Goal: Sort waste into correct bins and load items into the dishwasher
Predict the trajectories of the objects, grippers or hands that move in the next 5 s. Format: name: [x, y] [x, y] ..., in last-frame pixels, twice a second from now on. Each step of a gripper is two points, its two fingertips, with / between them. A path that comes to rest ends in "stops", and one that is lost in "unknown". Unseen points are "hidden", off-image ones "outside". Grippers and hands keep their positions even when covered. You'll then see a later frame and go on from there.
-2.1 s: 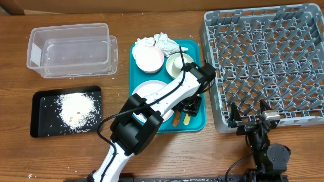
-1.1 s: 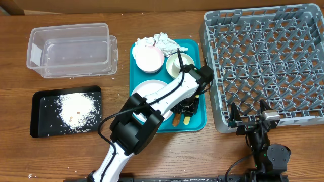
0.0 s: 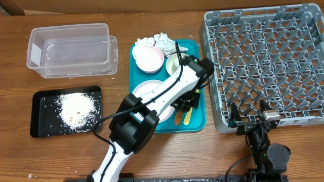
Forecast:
orange carrot: [180, 113] [160, 87] [106, 75] [74, 88] [76, 102] hidden hidden hidden [78, 107] stops
robot's left gripper: [179, 111]/[181, 112] [162, 81]/[164, 81] [106, 66]/[108, 65] [68, 90]/[70, 89] [75, 103]/[78, 100] [71, 111]/[75, 106] [75, 94]/[80, 88] [146, 71]/[167, 71] [183, 75]/[203, 84] [184, 81]/[193, 85] [181, 85]/[192, 89]

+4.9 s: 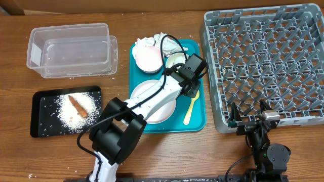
brown food scrap: hidden hidden hidden hidden hidden [187, 90] [164, 76] [127, 74] [90, 71] [65, 89] [59, 106]
robot's left gripper: [182, 84]/[193, 88] [181, 86]/[193, 91] [181, 86]/[194, 90] [184, 87]/[193, 90] [186, 89]/[190, 90] [187, 88]/[191, 90] [163, 74]/[169, 75] [120, 68]/[125, 66] [88, 73]/[94, 71] [65, 91]/[71, 88] [50, 107]/[58, 100]

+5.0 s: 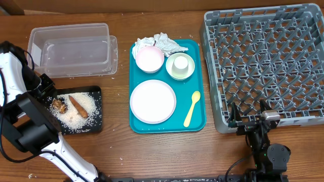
robot's left gripper: [50, 107]/[58, 100] [64, 100]/[70, 93] [94, 69]/[102, 64] [146, 53]/[156, 53] [144, 60]/[157, 59] [167, 74]/[176, 76] [192, 90]/[204, 97] [185, 97]/[197, 103] [186, 96]/[199, 102] [185, 101]/[196, 106] [183, 103]/[194, 107]

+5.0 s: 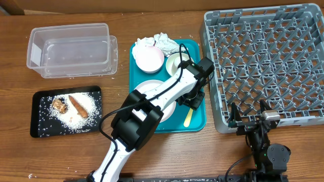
crumpled white napkin: [143, 47] [143, 47] [143, 47] [143, 47] hidden hidden [143, 48] [139, 46] [134, 43] [119, 40] [77, 43]
robot's left gripper: [183, 103]/[194, 107] [182, 81]/[197, 86] [149, 40]/[172, 41] [130, 23]/[152, 27] [137, 34]/[157, 37] [140, 42]/[153, 44] [146, 47]/[146, 47] [146, 55]/[146, 55] [146, 52]/[146, 52] [103, 27]/[103, 27] [63, 36]/[82, 27]

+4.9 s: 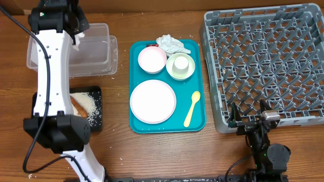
crumpled white napkin: [75, 39] [88, 59] stops
small pink bowl: [152, 60] [152, 60] [152, 60] [152, 60] [152, 60] [152, 65] [152, 72] stops
large pale pink plate: [153, 102] [153, 102] [153, 102] [153, 102] [153, 102] [153, 104] [154, 108] stops
robot's left gripper: [67, 30]/[76, 26] [101, 28]/[108, 25] [160, 41]/[160, 41] [154, 65]/[154, 65] [156, 61]/[156, 61] [155, 77]/[155, 77] [154, 85]/[154, 85] [155, 76]/[155, 76] [144, 35]/[167, 34] [150, 31]/[170, 32] [153, 38]/[169, 40]

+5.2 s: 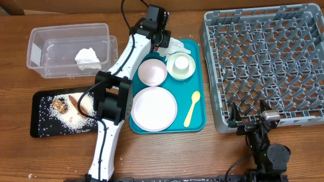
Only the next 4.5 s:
crumpled grey-white napkin: [172, 47] [171, 47] [167, 48] [154, 48] [134, 38] [105, 41] [78, 52] [66, 58] [63, 57] [62, 57]
red wrapper: [158, 48] [158, 48] [156, 50] [148, 53] [142, 50] [149, 56] stops
robot's left gripper: [158, 37]/[167, 39] [157, 40]/[167, 42] [162, 41]/[162, 41] [158, 31]/[158, 31] [123, 18]/[123, 18] [108, 22]/[108, 22] [62, 32]/[63, 31] [70, 32]/[92, 18] [128, 39]/[149, 29] [136, 55]/[150, 42]

